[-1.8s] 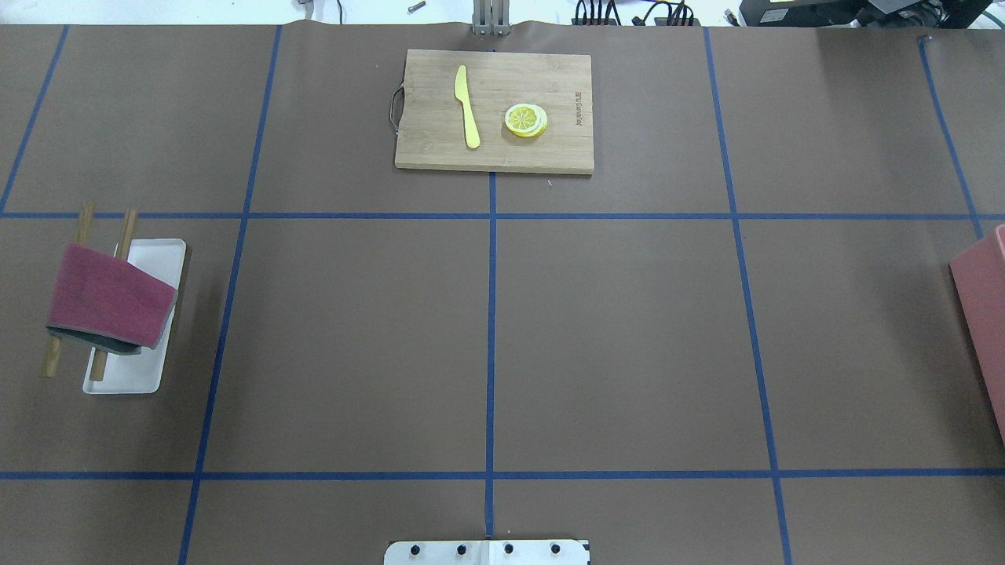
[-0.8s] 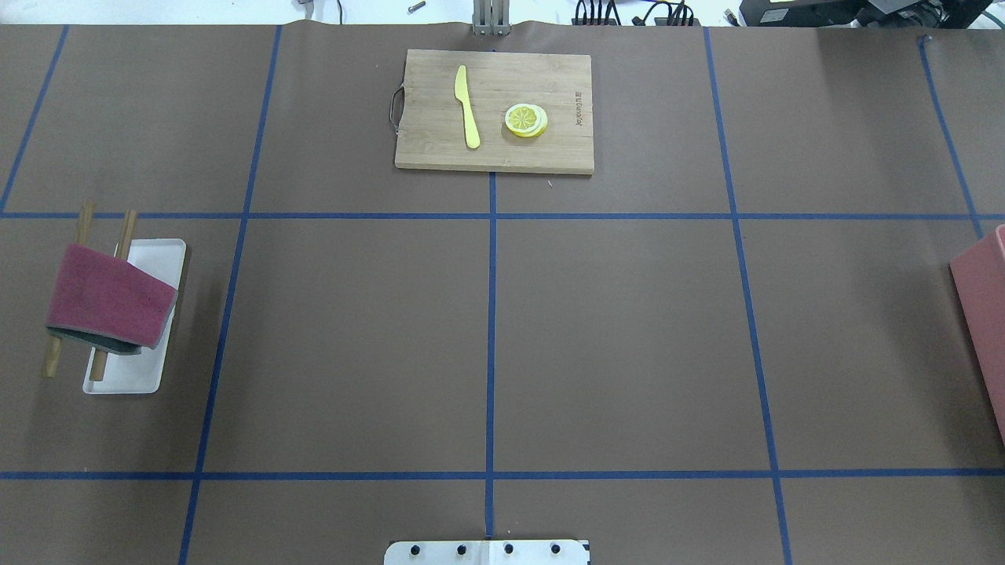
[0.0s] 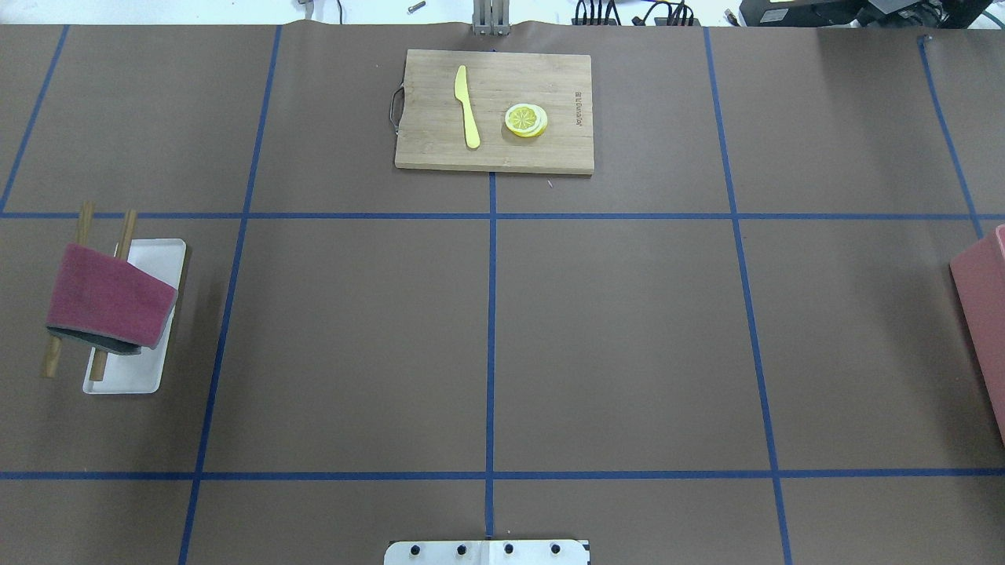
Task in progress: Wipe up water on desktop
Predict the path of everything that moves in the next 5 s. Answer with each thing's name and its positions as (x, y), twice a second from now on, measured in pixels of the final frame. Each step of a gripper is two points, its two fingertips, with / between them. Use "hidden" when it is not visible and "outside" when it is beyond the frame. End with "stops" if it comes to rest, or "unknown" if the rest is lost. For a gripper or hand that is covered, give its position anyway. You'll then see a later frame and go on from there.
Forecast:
pink and grey cloth: (110, 300) (110, 300) (110, 300) (110, 300) (110, 300) (110, 300) (110, 300) (110, 300) (110, 300) (107, 297) (144, 261)
robot's left gripper: outside outside outside/(16, 227) (2, 248)/(58, 247) (30, 267)/(83, 264) (44, 272)/(80, 269) (45, 273)/(81, 271) (46, 274)/(82, 271) (58, 274)/(76, 272) (68, 271)/(69, 271) (77, 252)/(79, 252)

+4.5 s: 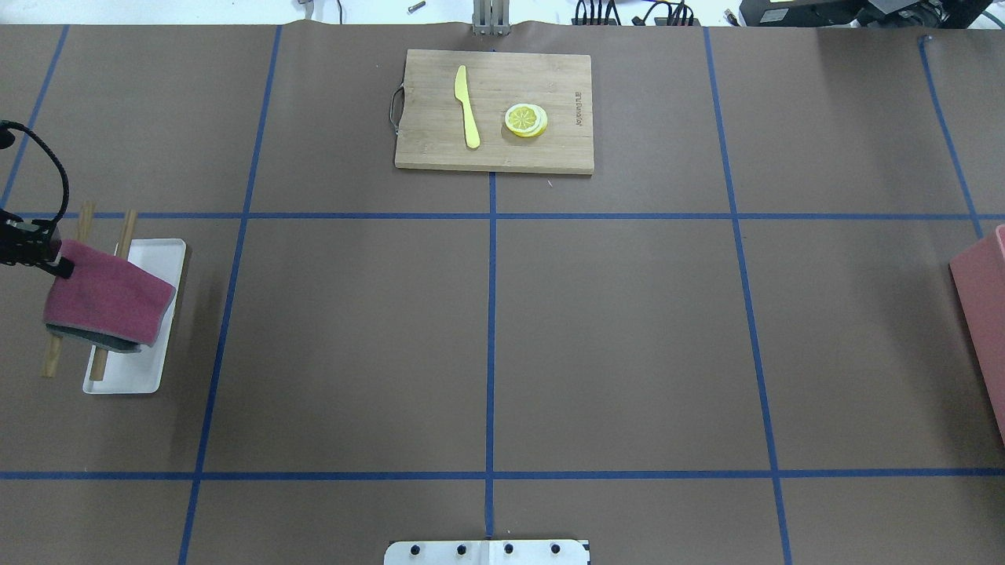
pink and grey cloth: (107, 297) (146, 260) (211, 231) (383, 231) (503, 218) (522, 214) (541, 210) (556, 210) (558, 222) (568, 232) (570, 243)
robot's left gripper: (68, 270)/(69, 270) (78, 250)/(80, 250) (187, 201)/(189, 201) (363, 205)/(364, 204) (492, 188)/(494, 187) (543, 167)/(545, 166) (553, 173)/(555, 172) (552, 176)/(554, 175) (554, 189)/(555, 187) (565, 195)/(566, 194) (563, 212)/(564, 211)
robot's right gripper: outside outside outside (1000, 244)/outside (888, 249)/(922, 219) (733, 261)/(764, 221) (607, 285)/(644, 239) (575, 296)/(617, 249) (568, 295)/(612, 247) (555, 291)/(600, 246) (554, 289)/(599, 243)

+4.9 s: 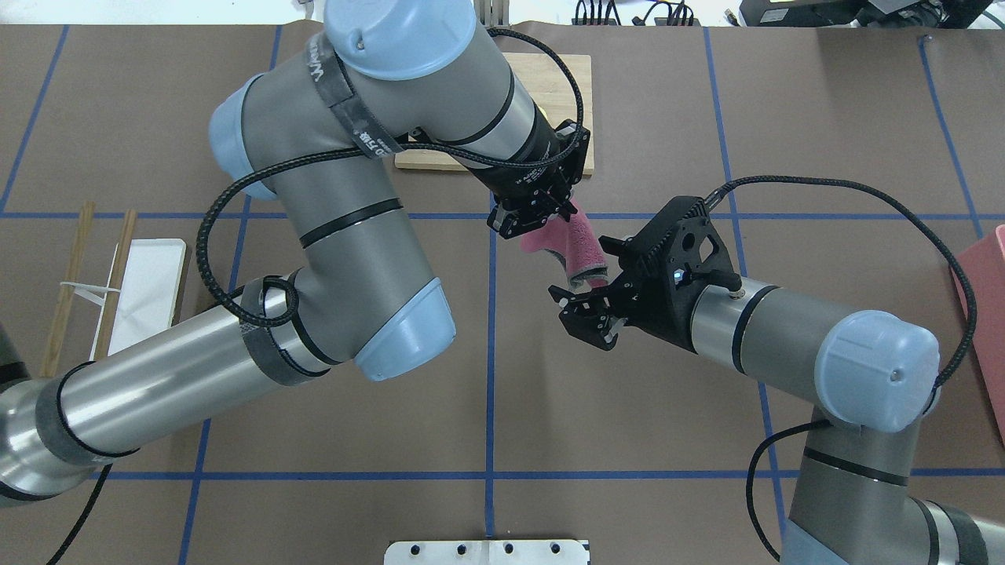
pink and grey cloth: (570, 243) (565, 245) (562, 247) (560, 251) (563, 254) (645, 259) (727, 266) (730, 301) (714, 338) (676, 367) (619, 387)
robot's left gripper: (565, 210)/(567, 209) (554, 219)/(555, 217) (556, 221)/(557, 219) (557, 221)/(559, 220) (553, 223)/(563, 211) (499, 202)/(541, 151) (387, 193)/(441, 139) (290, 196)/(349, 157) (188, 161)/(249, 128) (122, 156)/(183, 132) (33, 169)/(92, 156)
robot's right gripper: (554, 289)/(599, 244) (556, 281)/(601, 237) (554, 281)/(597, 241) (564, 267)/(577, 254) (572, 260)/(575, 258) (621, 267)/(624, 265) (741, 274)/(744, 272) (777, 310)/(780, 309) (758, 341)/(762, 340) (628, 378)/(632, 378) (604, 395)/(608, 395)

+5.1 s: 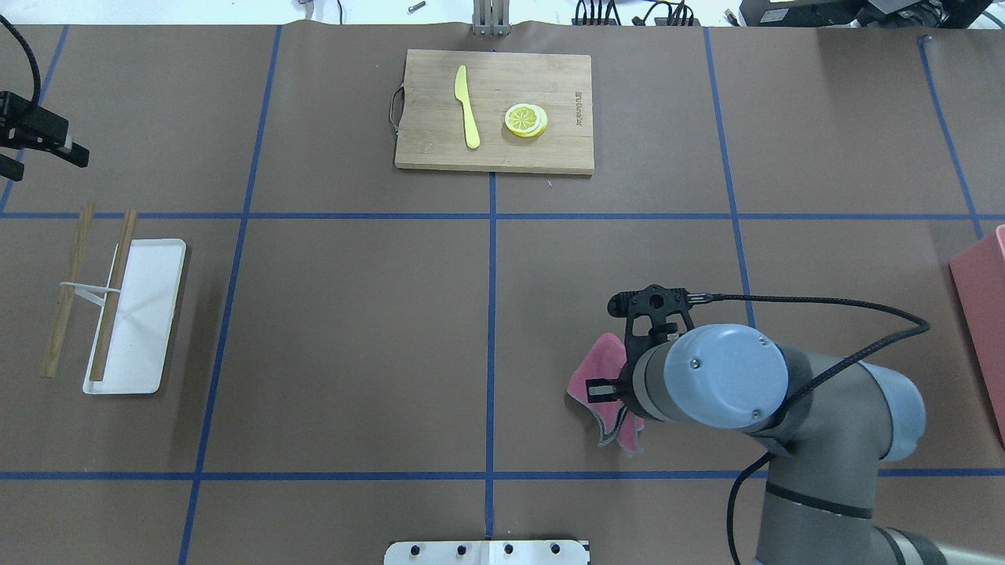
pink and grey cloth: (609, 391) (744, 367) (736, 369) (658, 400) (634, 414) (734, 385) (838, 349) (964, 304) hidden hidden hidden
robot's left gripper: (25, 172)/(85, 159) outside/(56, 159) outside outside outside outside outside outside outside stops
robot's right gripper: (619, 390)/(623, 389) (760, 361)/(763, 360) (768, 359)/(772, 358) (635, 400)/(638, 399) (609, 404)/(613, 404) (740, 367)/(743, 366) (846, 342)/(850, 341) (990, 299)/(994, 298) outside outside outside

